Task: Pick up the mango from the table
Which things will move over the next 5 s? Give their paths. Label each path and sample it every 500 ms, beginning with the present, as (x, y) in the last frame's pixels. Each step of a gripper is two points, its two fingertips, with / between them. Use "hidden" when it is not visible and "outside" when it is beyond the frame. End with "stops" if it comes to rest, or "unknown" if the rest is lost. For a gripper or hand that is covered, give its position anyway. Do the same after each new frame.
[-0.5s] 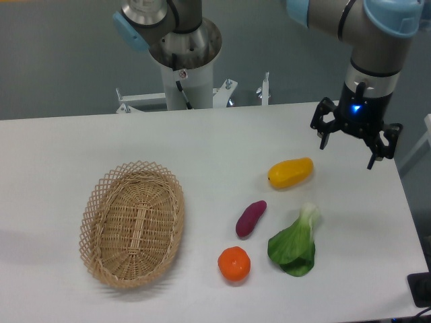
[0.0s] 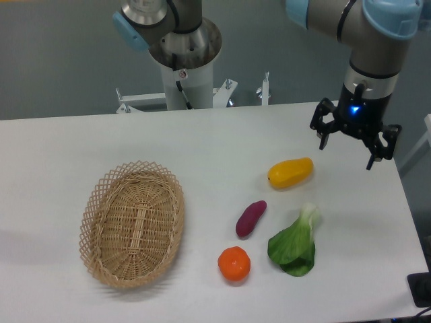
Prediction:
gripper: (366, 166)/(323, 147) (362, 166)/(320, 147) (349, 170)/(309, 151) (325, 181)/(296, 157) (310, 181)/(287, 155) (307, 178)/(284, 153) (299, 178)/(277, 153) (296, 179)/(275, 154) (297, 185)/(275, 161) (294, 183)/(280, 167) (299, 180)/(287, 166)

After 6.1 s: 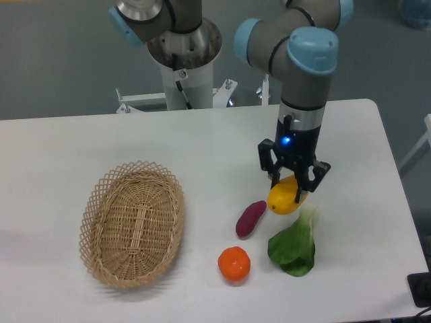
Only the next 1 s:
yellow mango: (287, 194) (260, 204) (248, 207)
gripper: (295, 199)/(276, 189) (272, 207)/(248, 199) (260, 210)/(236, 202)

